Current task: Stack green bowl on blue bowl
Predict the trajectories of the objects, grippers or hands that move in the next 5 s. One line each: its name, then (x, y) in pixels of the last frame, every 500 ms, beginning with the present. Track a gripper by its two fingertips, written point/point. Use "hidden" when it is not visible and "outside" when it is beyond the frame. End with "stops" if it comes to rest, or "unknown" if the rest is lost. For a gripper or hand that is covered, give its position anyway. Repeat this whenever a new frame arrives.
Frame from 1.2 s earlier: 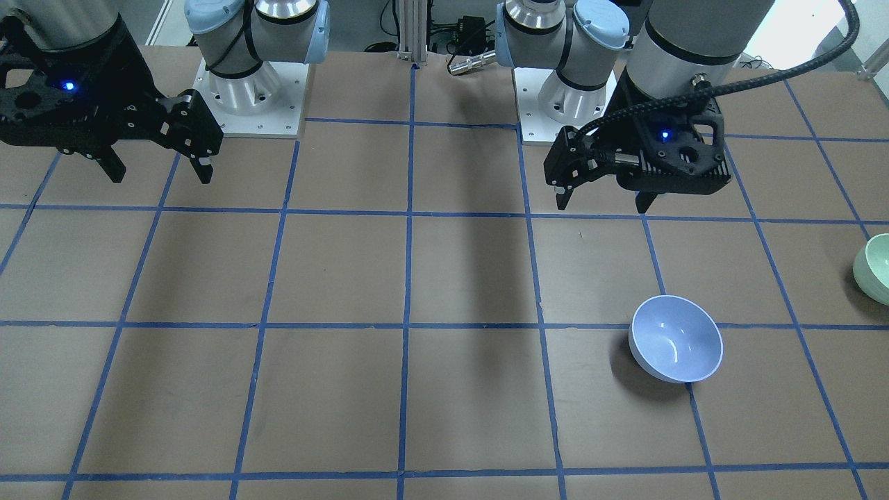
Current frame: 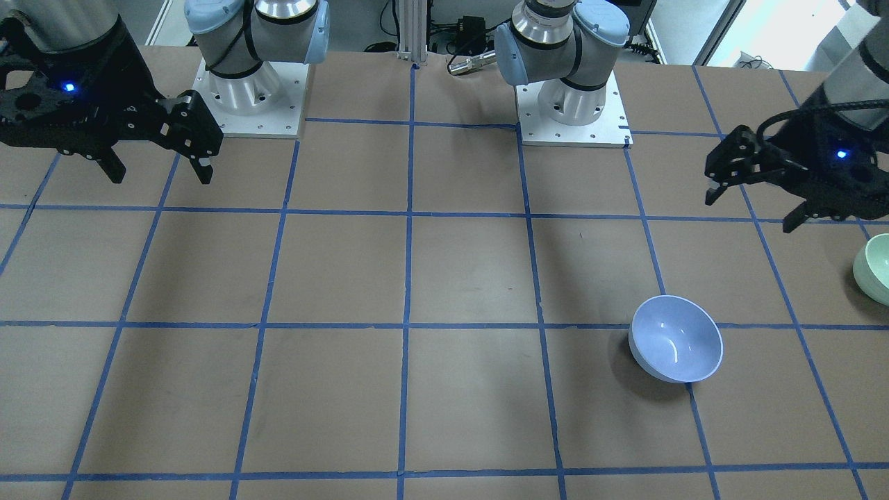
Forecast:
green bowl: (883, 269) (883, 269) (883, 269) (883, 269) (883, 269) (885, 270) (888, 271) hidden hidden (785, 332) (715, 343)
robot's left gripper: (780, 226)/(709, 201) (877, 243)/(822, 200) outside/(875, 202) outside/(873, 208) outside/(876, 221) (880, 256)/(875, 244) outside outside (869, 261)/(868, 259) (744, 292)/(743, 289) (691, 304)/(691, 302)

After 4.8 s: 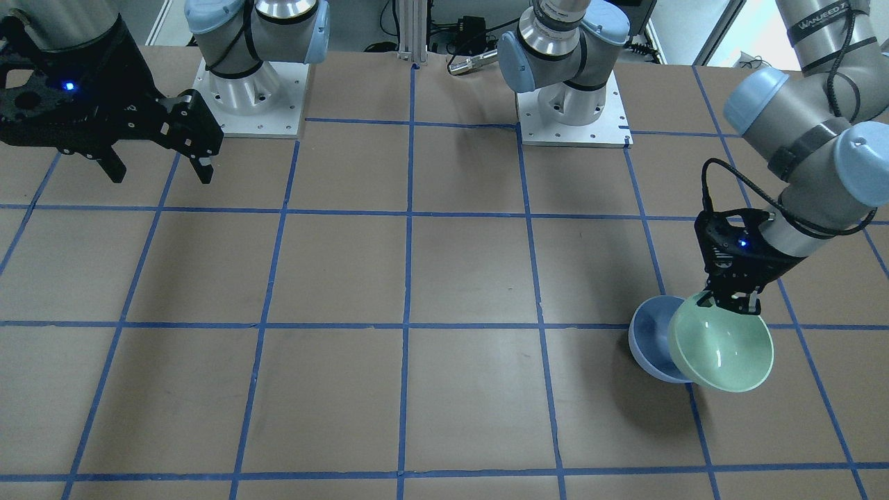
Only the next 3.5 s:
green bowl: (721, 344) (704, 341) (687, 338) (679, 336) stops
robot's left gripper: (701, 303)/(701, 301) (677, 301)/(676, 299) (689, 312)/(680, 287) (732, 282)/(698, 229) (709, 211)/(655, 168) (647, 186)/(583, 163) (623, 190)/(555, 181) (624, 192)/(555, 183)

